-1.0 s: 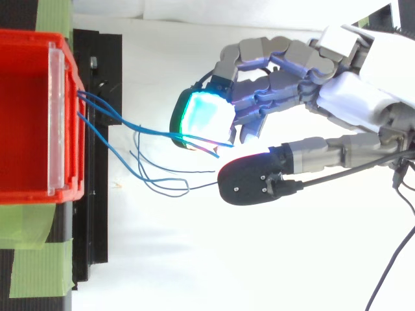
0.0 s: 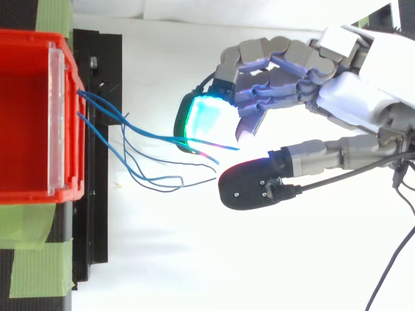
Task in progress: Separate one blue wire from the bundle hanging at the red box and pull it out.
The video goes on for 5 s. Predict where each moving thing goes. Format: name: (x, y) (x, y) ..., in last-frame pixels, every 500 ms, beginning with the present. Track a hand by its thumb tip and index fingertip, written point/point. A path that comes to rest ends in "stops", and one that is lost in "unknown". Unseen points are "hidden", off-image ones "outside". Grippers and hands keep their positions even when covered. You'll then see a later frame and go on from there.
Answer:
blue wire: (172, 143) (172, 143) (172, 144) (174, 147) (177, 147) (178, 148) (178, 151) (177, 153) stops
blue wire: (152, 135) (139, 138) (133, 140) (131, 142) (131, 142) (130, 143) (129, 144) stops
blue wire: (134, 159) (130, 160) (130, 160) (125, 165) stops
grey robot hand: (222, 174)/(211, 150) (224, 175)/(212, 151) (225, 171)/(213, 152) (225, 166)/(213, 152) (224, 159)/(213, 153) (223, 154)/(213, 154) (224, 159)/(213, 157) (224, 162)/(213, 160) (223, 165)/(213, 160) (223, 167)/(213, 161) (222, 168)/(213, 161)

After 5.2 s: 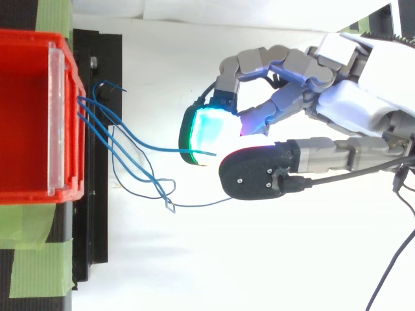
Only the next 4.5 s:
blue wire: (178, 156) (178, 157) (175, 155) (171, 158) (167, 162) (170, 163) (178, 163) stops
blue wire: (128, 146) (126, 148) (124, 145) (125, 145) (126, 146) (126, 146) (119, 160) (118, 157) stops
blue wire: (127, 165) (127, 165) (125, 163) (125, 163) (126, 163) (127, 162) (128, 168) (125, 173) stops
grey robot hand: (221, 168)/(213, 161) (222, 170)/(213, 163) (222, 172)/(213, 163) (222, 178)/(213, 167) (227, 190)/(217, 177) (240, 202)/(231, 190) (254, 210)/(244, 199) (252, 223)/(241, 208) stops

